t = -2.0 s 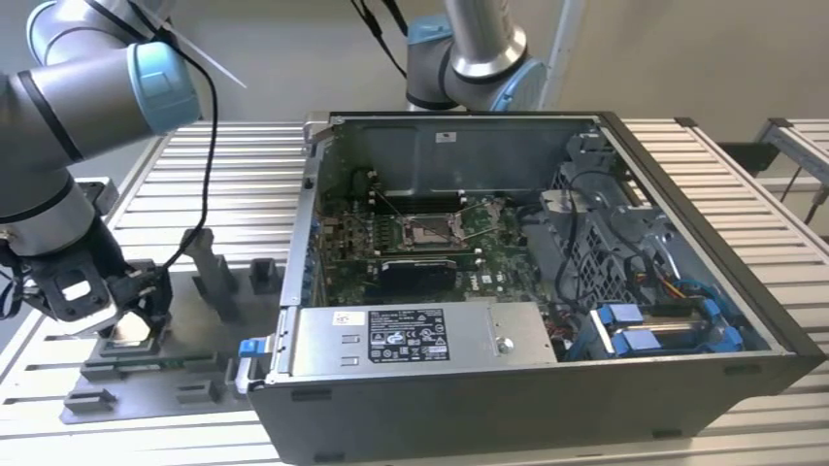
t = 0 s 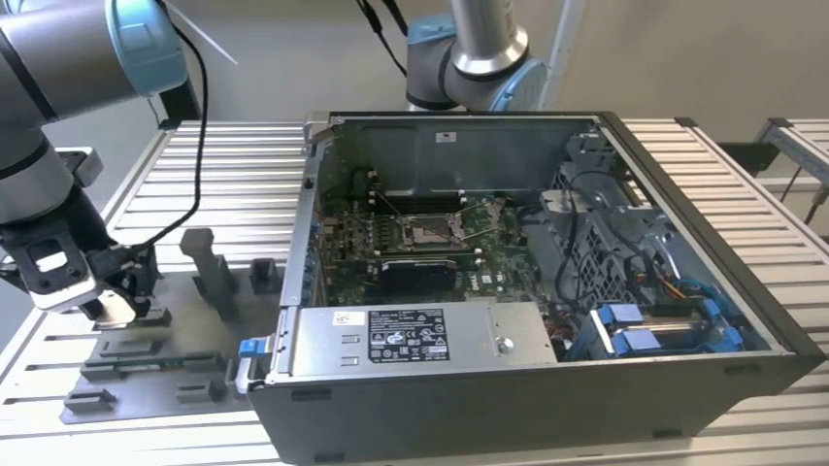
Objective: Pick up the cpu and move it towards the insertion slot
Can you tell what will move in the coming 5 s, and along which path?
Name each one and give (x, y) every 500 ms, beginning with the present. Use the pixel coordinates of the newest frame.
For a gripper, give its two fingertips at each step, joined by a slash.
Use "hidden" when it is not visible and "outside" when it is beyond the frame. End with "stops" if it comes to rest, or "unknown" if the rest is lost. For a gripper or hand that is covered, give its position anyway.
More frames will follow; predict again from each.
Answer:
square silver CPU chip: (114, 311) (109, 305) (105, 298) (100, 292) (95, 285) (82, 269) (73, 258) (64, 247) (49, 229) (35, 209) (21, 189)
gripper: (115, 310)/(115, 310) (115, 310)/(115, 310) (114, 309)/(114, 309) (107, 299)/(107, 299) (98, 287)/(98, 287) (89, 273)/(89, 273) (79, 259)/(79, 259) (69, 244)/(69, 244) (57, 227)/(57, 227) (45, 209)/(45, 209) (31, 190)/(31, 190)

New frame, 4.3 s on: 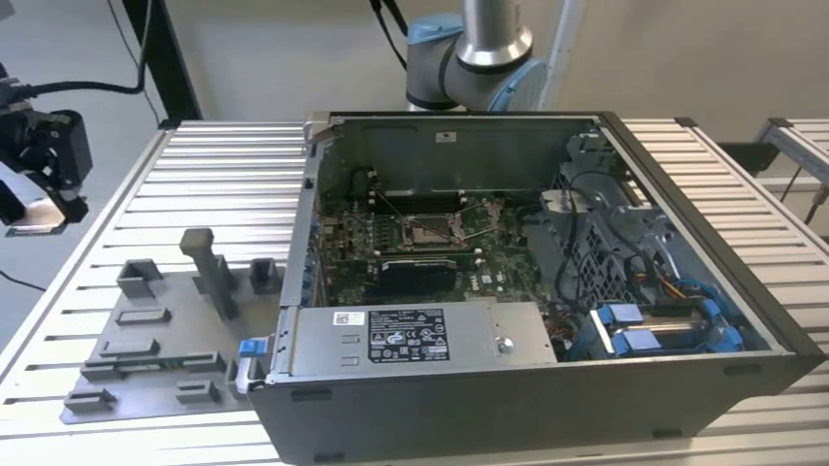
square silver CPU chip: (40, 217) (27, 197) (13, 177) (0, 158) (0, 145) (0, 141) (0, 141) (7, 141) (18, 141) (43, 142) (68, 143)
gripper: (50, 217)/(50, 217) (37, 198)/(37, 198) (22, 177)/(22, 177) (8, 157)/(8, 157) outside outside outside (2, 139)/(2, 139) (30, 141)/(30, 141) (63, 143)/(63, 143) (91, 145)/(91, 145)

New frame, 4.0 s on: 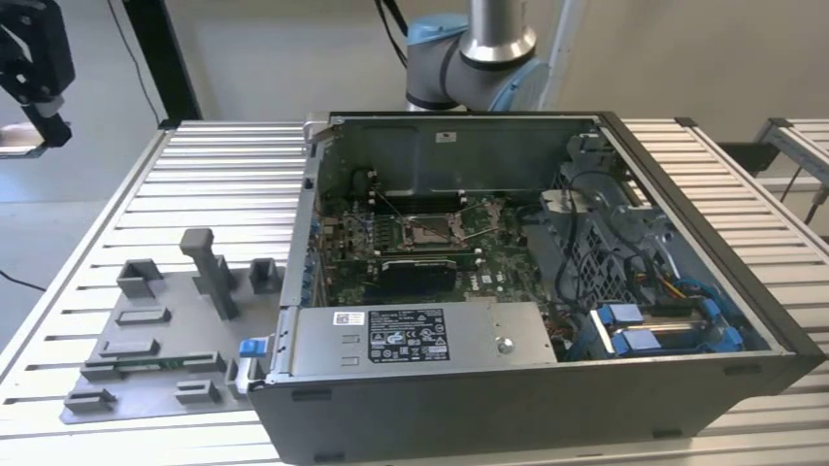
square silver CPU chip: (18, 141) (43, 142) (68, 143) (92, 145) (117, 146) (133, 148) (150, 148) (164, 150) (176, 153) (187, 154) (196, 156)
gripper: (30, 141)/(30, 141) (63, 143)/(63, 143) (91, 145)/(91, 145) (117, 147)/(117, 147) (136, 149)/(136, 149) (152, 151)/(152, 151) (167, 153)/(167, 153) (179, 155)/(179, 155) (191, 157)/(191, 157) (201, 159)/(201, 159) (210, 161)/(210, 161)

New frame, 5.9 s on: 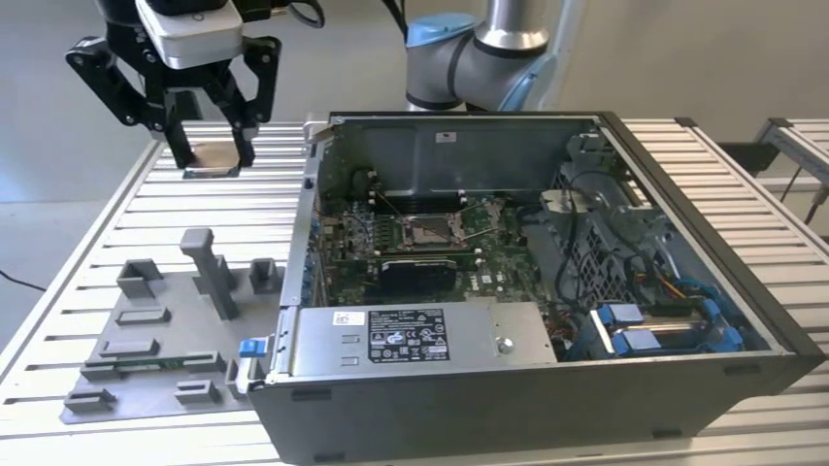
square silver CPU chip: (212, 159) (218, 162) (225, 164) (232, 164) (238, 166) (246, 168) (264, 168) (284, 168) (306, 167) (329, 166) (350, 166)
gripper: (225, 164)/(225, 164) (231, 166)/(231, 166) (238, 168)/(238, 168) (244, 170)/(244, 170) (250, 171)/(250, 171) (258, 173)/(258, 173) (269, 175)/(269, 175) (295, 174)/(295, 174) (319, 174)/(319, 174) (339, 174)/(339, 174) (355, 174)/(355, 174)

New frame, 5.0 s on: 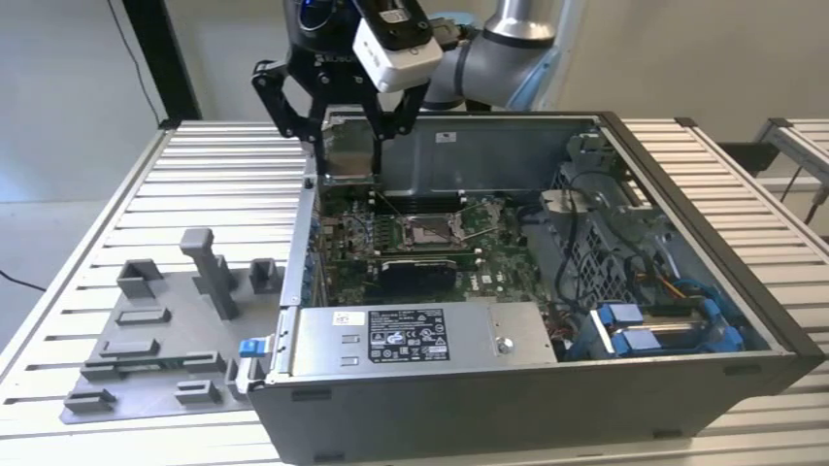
square silver CPU chip: (350, 166) (365, 167) (379, 167) (390, 168) (402, 170) (414, 172) (423, 172) stops
gripper: (355, 174)/(355, 174) (370, 174)/(370, 174) (383, 175)/(383, 175) (393, 176)/(393, 176) (404, 177)/(404, 177) (416, 180)/(416, 180) (428, 181)/(428, 181) (430, 182)/(430, 182) (430, 182)/(430, 182) (429, 180)/(429, 180) (427, 175)/(427, 175)

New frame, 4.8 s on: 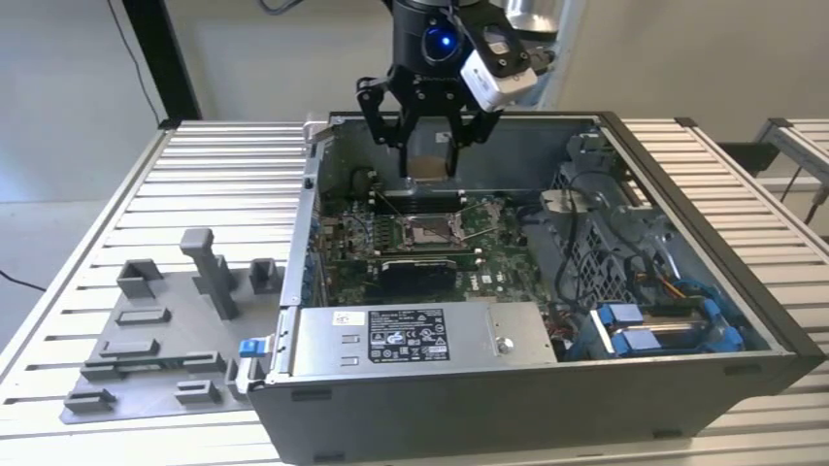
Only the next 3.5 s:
square silver CPU chip: (426, 168) (426, 165) (430, 162) (435, 159) (438, 157) (440, 155) stops
gripper: (428, 177)/(428, 177) (426, 172)/(426, 172) (427, 167)/(427, 167) (435, 165)/(435, 165) (441, 164)/(441, 164) (439, 160)/(439, 160) (441, 154)/(441, 154) (445, 154)/(445, 154)

